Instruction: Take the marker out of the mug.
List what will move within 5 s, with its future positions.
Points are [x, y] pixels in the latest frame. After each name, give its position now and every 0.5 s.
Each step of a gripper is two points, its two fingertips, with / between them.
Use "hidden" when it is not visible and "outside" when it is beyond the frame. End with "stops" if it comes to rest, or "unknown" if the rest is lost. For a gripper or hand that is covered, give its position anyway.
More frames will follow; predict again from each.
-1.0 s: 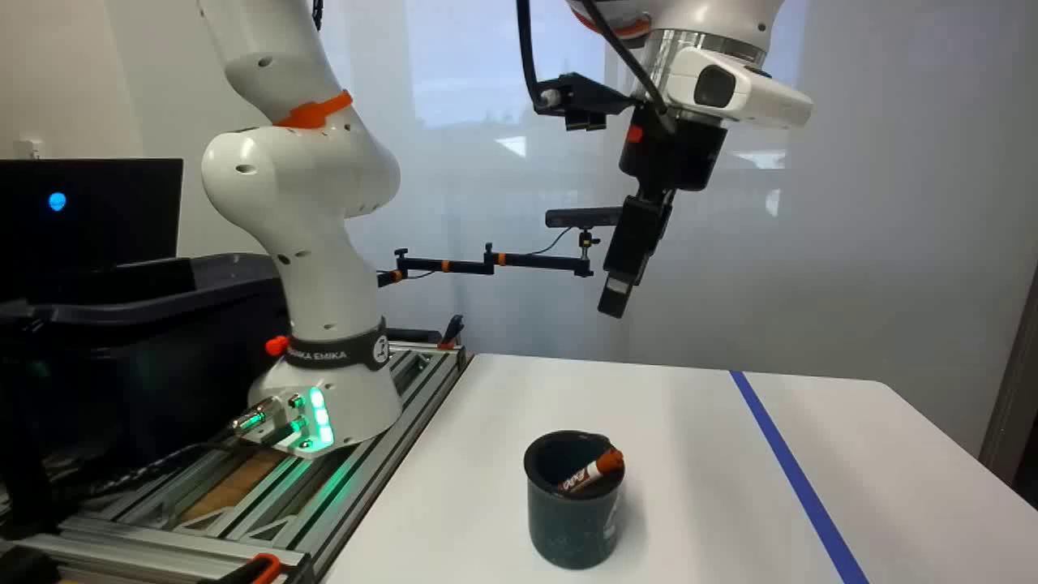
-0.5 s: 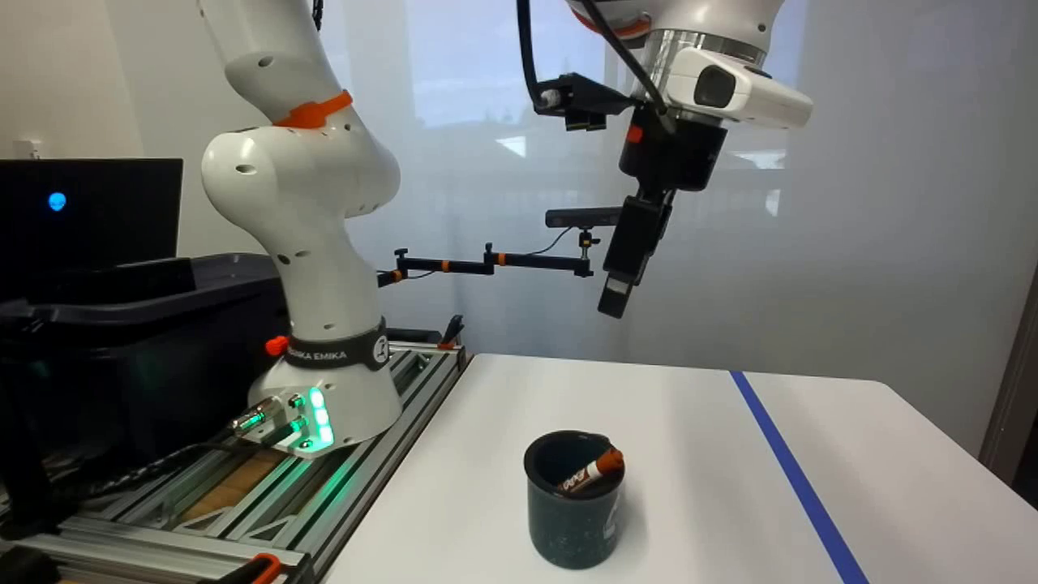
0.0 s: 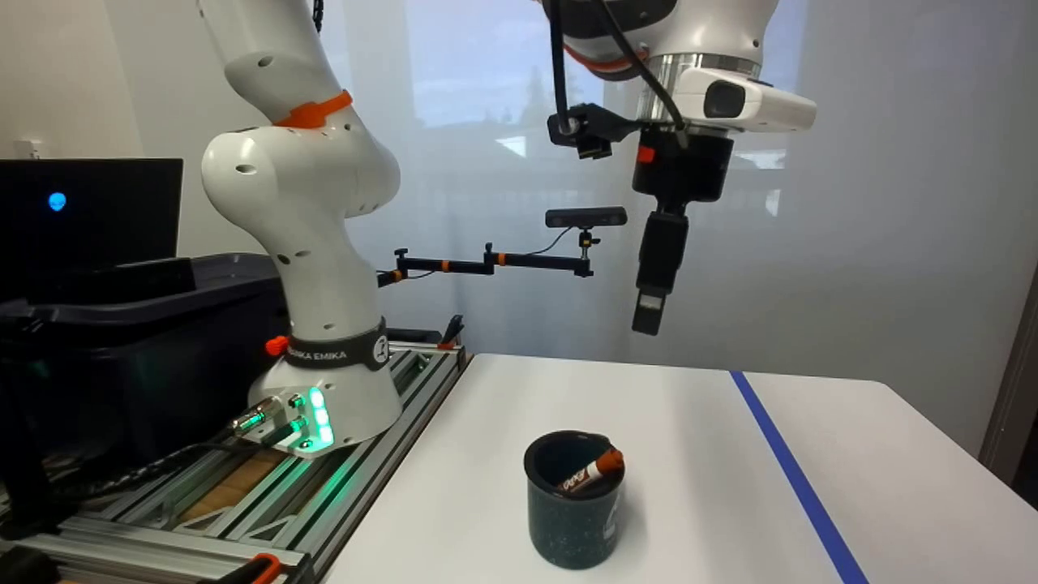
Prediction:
gripper: [645, 332]/[650, 304] [630, 362]/[627, 330] [617, 374]/[614, 341] [668, 384]/[657, 352] [641, 409]/[637, 369] [609, 446]/[610, 397] [595, 463]/[599, 418] [590, 479]/[598, 438] [592, 480]/[599, 441] [602, 480]/[607, 445] [611, 476]/[615, 445]

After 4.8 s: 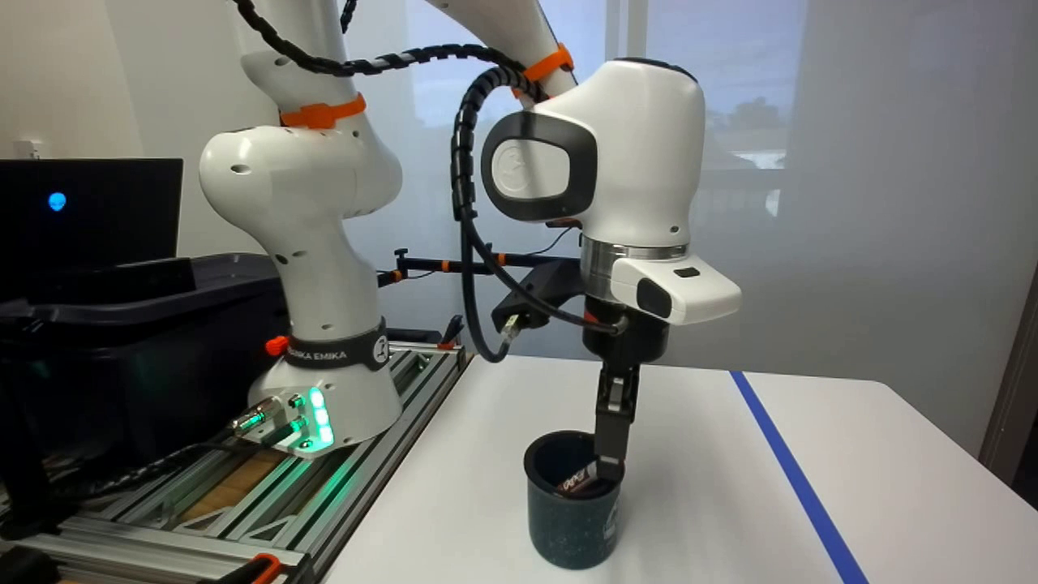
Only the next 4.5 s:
white marker with red-brown cap: [584, 479] [584, 478] [586, 477] [595, 437] [590, 472] [591, 557] hidden hidden [589, 582] [589, 582]
gripper: [609, 476]/[613, 443] [616, 472]/[617, 458] [617, 468]/[618, 457] [639, 419]/[639, 408] [649, 439]/[651, 427] [647, 549]/[650, 532] outside outside/[670, 582] outside/[711, 517] [702, 443]/[695, 390]

